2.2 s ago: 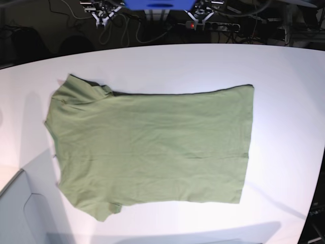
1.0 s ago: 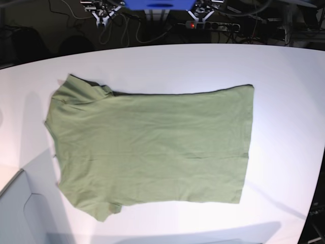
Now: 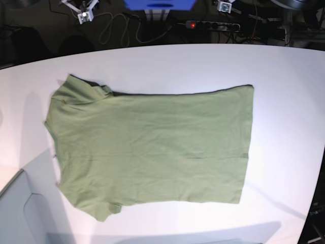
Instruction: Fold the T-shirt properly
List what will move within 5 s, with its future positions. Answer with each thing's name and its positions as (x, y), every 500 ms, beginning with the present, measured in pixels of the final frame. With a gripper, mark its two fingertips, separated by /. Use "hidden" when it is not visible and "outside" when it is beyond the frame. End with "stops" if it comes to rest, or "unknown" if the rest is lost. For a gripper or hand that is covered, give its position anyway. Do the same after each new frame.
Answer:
green T-shirt: (147, 146) (147, 146) (147, 146) (147, 146) (148, 145) (149, 144) (149, 144) (145, 137) (147, 125) (148, 122) (151, 127)
robot's left gripper: (223, 3)/(223, 3) (251, 36)/(249, 36) (276, 78)/(260, 81) (268, 86)/(254, 90) (257, 87)/(248, 89) (254, 86)/(253, 86) (254, 85)/(253, 85) (253, 80)/(253, 80) (261, 67)/(260, 67) (262, 65)/(261, 66) (268, 76)/(267, 77)
robot's right gripper: (91, 11)/(90, 12) (68, 46)/(67, 46) (79, 57)/(65, 61) (79, 61)/(65, 64) (79, 64)/(65, 67) (75, 86)/(61, 88) (73, 86)/(60, 88) (68, 75)/(67, 75) (67, 68)/(67, 69) (67, 63)/(66, 63) (66, 85)/(65, 85)

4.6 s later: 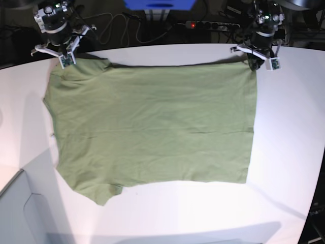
green T-shirt: (148, 122) (151, 128) (152, 134) (153, 138) (153, 139) (153, 139) (153, 139) (153, 139) (154, 138) (154, 138) (152, 129)
robot's left gripper: (262, 65)/(261, 65) (268, 80)/(268, 80) (268, 95)/(268, 95) (269, 106)/(268, 107) (268, 107)/(267, 107) (275, 105)/(263, 109) (280, 93)/(269, 98) (274, 100)/(262, 105) (262, 104)/(260, 105) (262, 102)/(261, 103) (261, 93)/(260, 94)
robot's right gripper: (67, 64)/(66, 64) (66, 90)/(65, 90) (74, 114)/(73, 115) (76, 127)/(76, 127) (80, 131)/(80, 131) (87, 128)/(73, 133) (73, 116)/(59, 120) (73, 114)/(58, 119) (60, 108)/(46, 112) (66, 100)/(53, 104) (55, 99)/(54, 99)

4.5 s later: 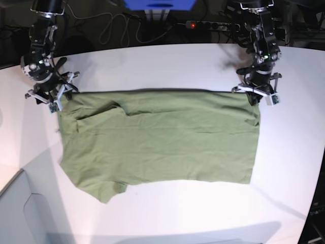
green T-shirt: (154, 138) (152, 129) (150, 121) (148, 113) (147, 105) (146, 102) stops
robot's left gripper: (262, 102)/(261, 103) (261, 93)/(260, 94) (263, 85)/(262, 85) (260, 73)/(258, 73) (257, 61)/(256, 61) (266, 58)/(247, 61) (280, 89)/(262, 95) (279, 133)/(263, 141) (262, 143)/(245, 150) (264, 143)/(247, 149) (256, 145)/(254, 146)
robot's right gripper: (66, 100)/(53, 104) (55, 99)/(54, 99) (41, 105)/(40, 106) (45, 89)/(43, 90) (47, 75)/(45, 76) (50, 72)/(35, 80) (60, 120)/(44, 127) (72, 150)/(56, 156) (71, 155)/(55, 161) (72, 162)/(57, 168) (87, 180)/(73, 183)

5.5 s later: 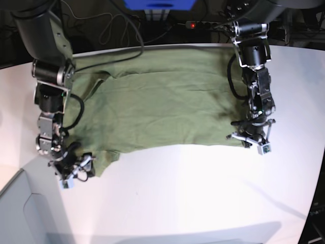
green T-shirt: (146, 102) (146, 102) (147, 99) (147, 97) (147, 95) (147, 91) (146, 88) stops
robot's left gripper: (255, 145)/(254, 145) (255, 144)/(254, 144) (257, 145)/(257, 145) (261, 136)/(260, 136) (262, 127)/(261, 127) (259, 119)/(258, 119) (257, 108)/(256, 108) (256, 105)/(255, 105) (256, 104)/(255, 104) (261, 104)/(253, 106) (259, 110)/(256, 110)
robot's right gripper: (88, 178)/(73, 179) (86, 169)/(86, 169) (78, 172)/(77, 172) (69, 157)/(68, 157) (70, 145)/(69, 145) (62, 133)/(62, 133) (64, 121)/(63, 121) (64, 118)/(63, 118) (76, 121)/(57, 128) (70, 126)/(64, 128) (65, 121)/(64, 121)

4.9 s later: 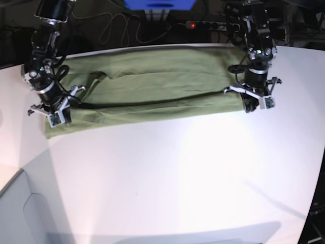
robot's left gripper: (260, 111)/(257, 112) (276, 100)/(262, 105) (267, 108)/(252, 113) (258, 110)/(257, 110) (267, 100)/(266, 100) (265, 91)/(265, 92) (262, 83)/(262, 83) (266, 82)/(259, 85) (269, 85)/(261, 87) stops
robot's right gripper: (65, 124)/(64, 124) (66, 114)/(65, 115) (66, 115)/(66, 115) (66, 115)/(66, 115) (66, 114)/(65, 114) (66, 108)/(65, 109) (69, 106)/(57, 110) (78, 118)/(60, 127) (85, 118)/(85, 118) (86, 96)/(86, 97) (61, 122)/(60, 122)

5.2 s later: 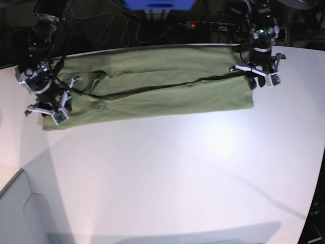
green T-shirt: (145, 84) (145, 84) (145, 84) (145, 84) (145, 84) (146, 84) (147, 84) (147, 85) (137, 87) (126, 88) (117, 88)
robot's left gripper: (269, 85)/(261, 87) (269, 85)/(261, 87) (269, 85)/(261, 87) (272, 92)/(264, 94) (274, 84)/(258, 89) (268, 75)/(252, 79) (260, 75)/(257, 76) (263, 86)/(261, 87) (226, 96)/(224, 96) (165, 97)/(163, 96) (142, 98)/(140, 97)
robot's right gripper: (67, 114)/(58, 118) (64, 109)/(63, 109) (68, 96)/(68, 97) (63, 93)/(62, 93) (69, 88)/(51, 101) (79, 98)/(60, 109) (79, 96)/(60, 107) (81, 94)/(63, 104) stops

